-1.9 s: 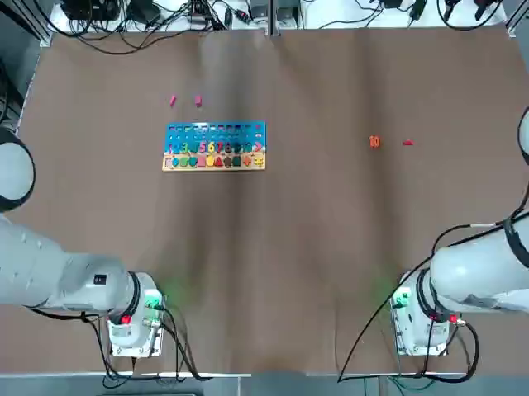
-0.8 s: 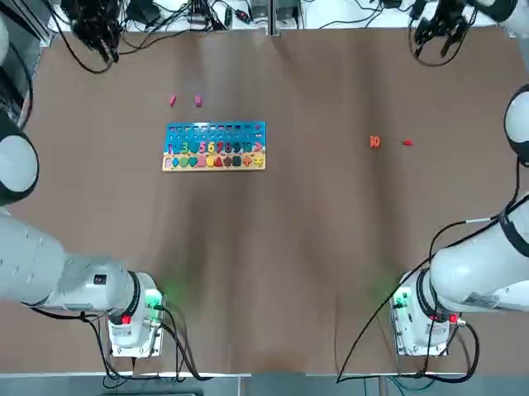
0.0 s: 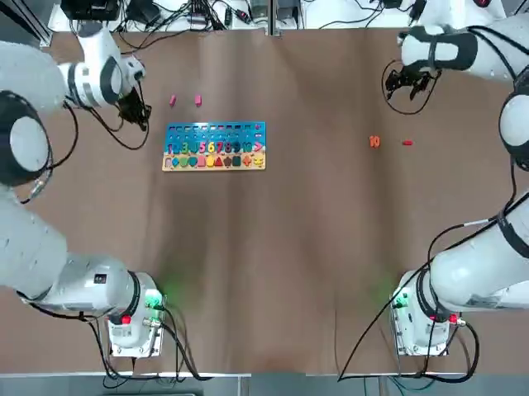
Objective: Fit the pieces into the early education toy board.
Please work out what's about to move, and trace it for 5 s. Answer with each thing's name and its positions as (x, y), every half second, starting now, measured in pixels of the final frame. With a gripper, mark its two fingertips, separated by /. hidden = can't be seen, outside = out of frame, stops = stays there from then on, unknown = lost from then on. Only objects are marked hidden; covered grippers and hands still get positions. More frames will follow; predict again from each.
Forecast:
blue and wood puzzle board: (214, 146) (214, 146) (214, 146) (218, 146) (222, 145) (235, 144) (253, 143) (268, 145) (280, 145) (293, 143) (301, 141)
left gripper: (143, 130)/(147, 128) (152, 144)/(156, 142) (157, 148)/(161, 145) (163, 148)/(167, 145) (168, 148)/(172, 145) (182, 147)/(186, 144) (200, 145)/(205, 143) (215, 150)/(220, 148) (227, 152)/(232, 150) (240, 149)/(244, 147) (248, 148)/(253, 146)
right gripper: (388, 99)/(411, 99) (378, 109)/(400, 109) (378, 104)/(399, 105) (374, 111)/(395, 112) (370, 118)/(391, 119) (370, 130)/(391, 130) (368, 135)/(388, 135) (369, 139)/(385, 139) (371, 143)/(385, 143) stops

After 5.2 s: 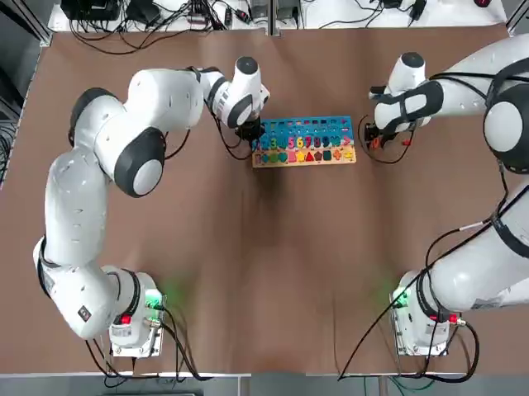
pink rectangular block: hidden hidden (198, 101) (198, 101) (198, 101) (198, 101) (198, 101) (200, 98) (204, 91) (231, 114) (252, 148)
left gripper: (250, 148)/(255, 146) (217, 112)/(228, 110) (195, 93)/(210, 90) (190, 97)/(205, 95) (188, 101)/(203, 99) (190, 104)/(203, 101) (193, 104)/(203, 101) (196, 101)/(204, 99) (201, 94)/(209, 92) (227, 116)/(236, 115) (248, 150)/(257, 148)

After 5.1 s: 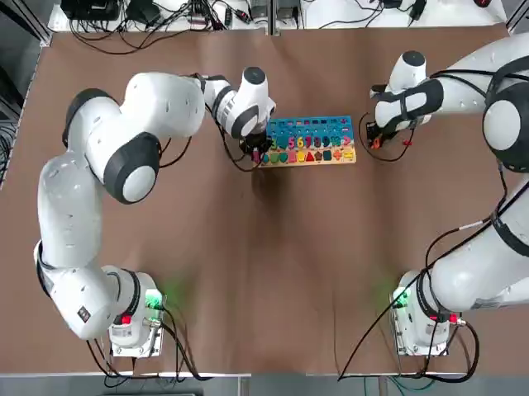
orange number 10 piece: (374, 142) (374, 142) (375, 139) (367, 132) (348, 127) (339, 128) (337, 133) (337, 136) stops
right gripper: (369, 144)/(380, 145) (369, 144)/(380, 145) (370, 141)/(381, 142) (362, 133)/(373, 135) (343, 128)/(354, 130) (334, 128)/(345, 131) (332, 134)/(343, 135) stops

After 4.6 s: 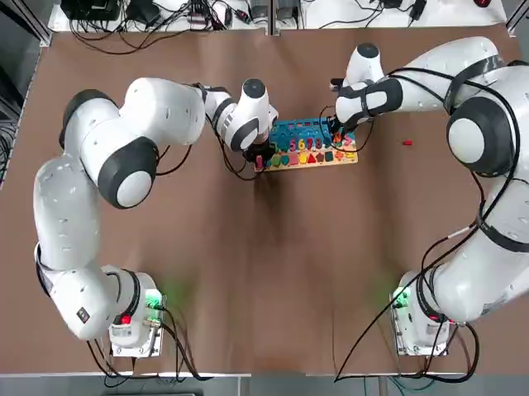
left gripper: (255, 163)/(264, 161) (255, 163)/(266, 161) (254, 163)/(267, 161) (247, 151)/(261, 148) (240, 135)/(254, 133) (216, 112)/(230, 109) (189, 87)/(203, 83) (173, 77)/(187, 73) (167, 80)/(181, 76) (164, 87)/(177, 83) (163, 95)/(175, 92)

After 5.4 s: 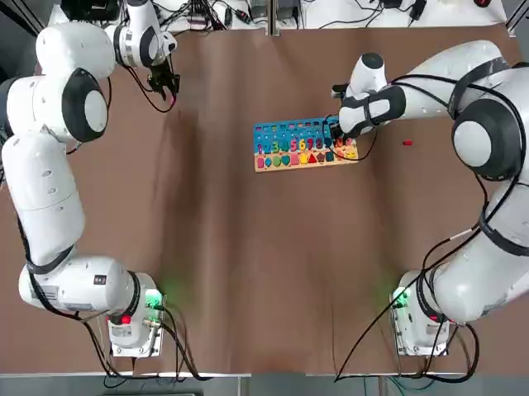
pink number 1 piece: (173, 100) (173, 100) (173, 100) (173, 100) (173, 100) (173, 96) (174, 89) (197, 85) (230, 104) (253, 127) (259, 138)
left gripper: (164, 100)/(176, 97) (164, 102)/(175, 99) (165, 103)/(174, 100) (167, 104)/(175, 101) (169, 105)/(175, 102) (170, 100)/(176, 97) (170, 93)/(176, 91) (193, 89)/(199, 87) (227, 109)/(234, 106) (250, 131)/(257, 129) (255, 141)/(263, 140)
right gripper: (334, 143)/(345, 143) (334, 143)/(345, 143) (334, 144)/(345, 144) (334, 144)/(345, 144) (334, 144)/(345, 144) (334, 144)/(346, 144) (335, 144)/(346, 144) (334, 144)/(346, 144) (339, 135)/(355, 137) (358, 123)/(378, 126) (385, 113)/(407, 116)

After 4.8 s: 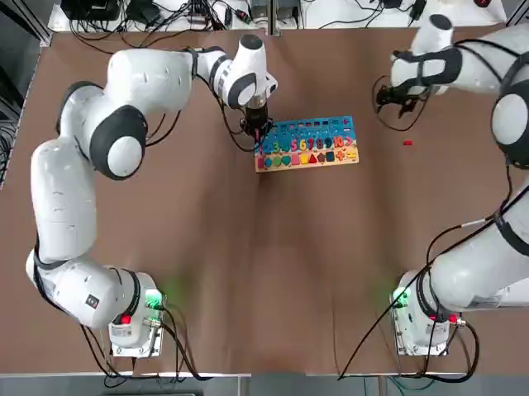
pink number 1 piece: (258, 136) (260, 142) (260, 146) stops
left gripper: (255, 139)/(262, 138) (256, 144)/(264, 143) (257, 148)/(264, 146) (257, 148)/(264, 147) (257, 148)/(264, 147) (257, 148)/(264, 147) (257, 148)/(264, 147) (257, 149)/(264, 148) (257, 151)/(264, 149) (255, 151)/(267, 149) (247, 122)/(262, 120)
right gripper: (377, 113)/(399, 116) (397, 114)/(418, 115) (400, 122)/(419, 122) (403, 135)/(414, 134) (403, 139)/(414, 138) (403, 142)/(414, 140) (404, 140)/(415, 139) (403, 143)/(414, 142) stops

